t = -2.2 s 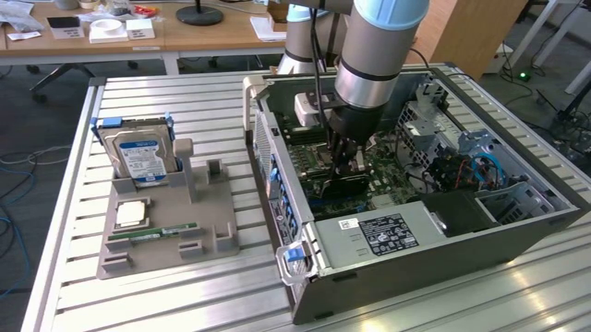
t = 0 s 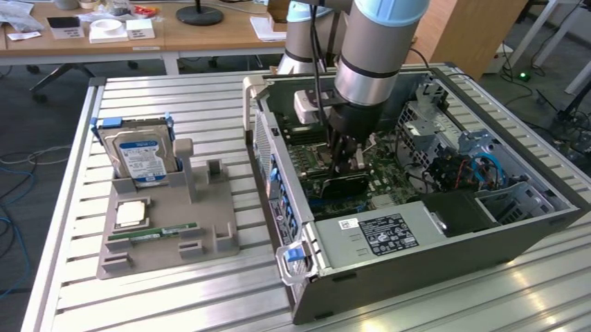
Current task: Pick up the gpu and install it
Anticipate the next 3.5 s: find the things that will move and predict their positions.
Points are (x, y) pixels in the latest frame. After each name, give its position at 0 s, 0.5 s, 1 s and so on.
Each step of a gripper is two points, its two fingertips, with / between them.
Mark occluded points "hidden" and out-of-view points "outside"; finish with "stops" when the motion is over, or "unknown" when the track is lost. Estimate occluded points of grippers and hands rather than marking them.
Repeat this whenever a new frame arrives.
gripper: (334, 175)/(334, 176) (336, 172)/(336, 172) (336, 171)/(336, 171) (337, 171)/(337, 171) (338, 167)/(338, 167) (340, 160)/(340, 160) stops

